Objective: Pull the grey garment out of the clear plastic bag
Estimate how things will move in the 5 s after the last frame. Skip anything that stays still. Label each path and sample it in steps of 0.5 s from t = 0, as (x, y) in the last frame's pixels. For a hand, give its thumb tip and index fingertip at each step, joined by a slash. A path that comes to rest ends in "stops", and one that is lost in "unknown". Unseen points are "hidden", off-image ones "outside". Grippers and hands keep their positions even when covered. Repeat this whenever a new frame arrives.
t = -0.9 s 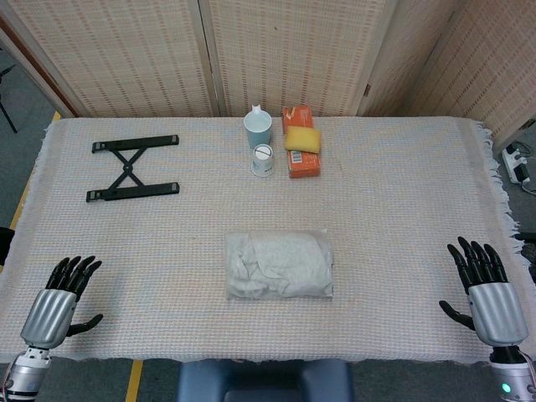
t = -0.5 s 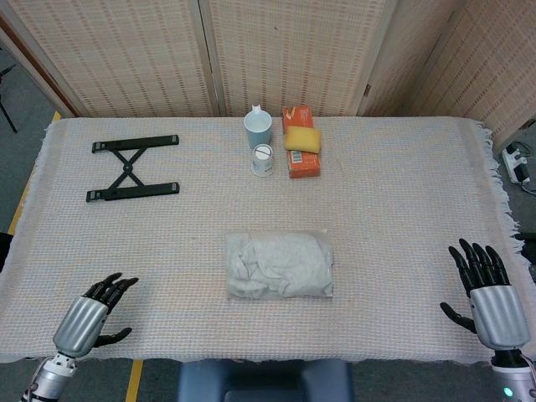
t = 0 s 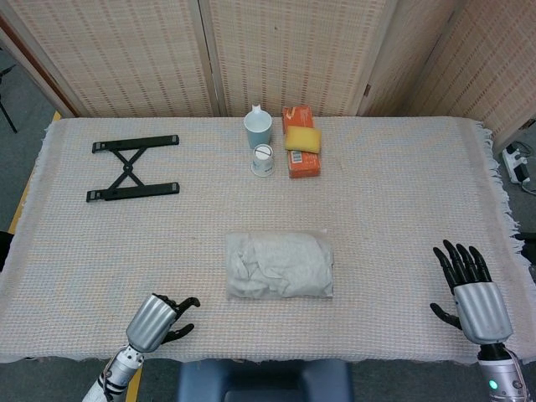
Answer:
grey garment: (279, 265) (279, 265) (279, 265) (279, 265) (279, 266) (279, 268) (278, 267) (278, 266) (276, 264) (304, 262) (352, 252)
clear plastic bag: (279, 265) (279, 265) (279, 265) (279, 265) (279, 265) (279, 267) (278, 267) (278, 265) (275, 263) (245, 246) (208, 238)
left robot hand: (193, 326)/(199, 304) (219, 316)/(229, 294) (223, 304)/(232, 285) (228, 297)/(234, 283) (234, 296)/(240, 286) (236, 300)/(241, 290) (235, 297)/(239, 287) (233, 294)/(237, 284) (228, 288)/(231, 278) (189, 262)/(192, 252) (155, 249)/(157, 237)
right robot hand: (431, 305)/(434, 248) (435, 302)/(438, 245) (435, 304)/(438, 246) (435, 305)/(436, 246) (432, 306)/(432, 247) (390, 281)/(383, 250) (357, 268)/(351, 245) (332, 264)/(328, 239) (329, 259)/(328, 243) (368, 248)/(369, 236) (410, 237)/(412, 225)

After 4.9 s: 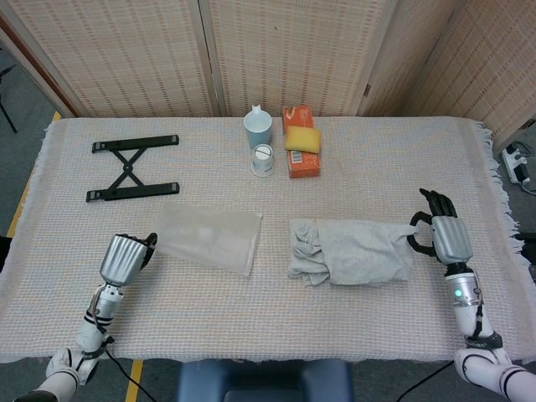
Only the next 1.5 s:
left robot hand: (154, 247)/(156, 237) (157, 258)/(162, 239) (130, 281)/(127, 243) (108, 299)/(99, 246)
right robot hand: (409, 237)/(412, 225) (413, 235)/(412, 223) (432, 270)/(437, 233) (447, 298)/(456, 241)

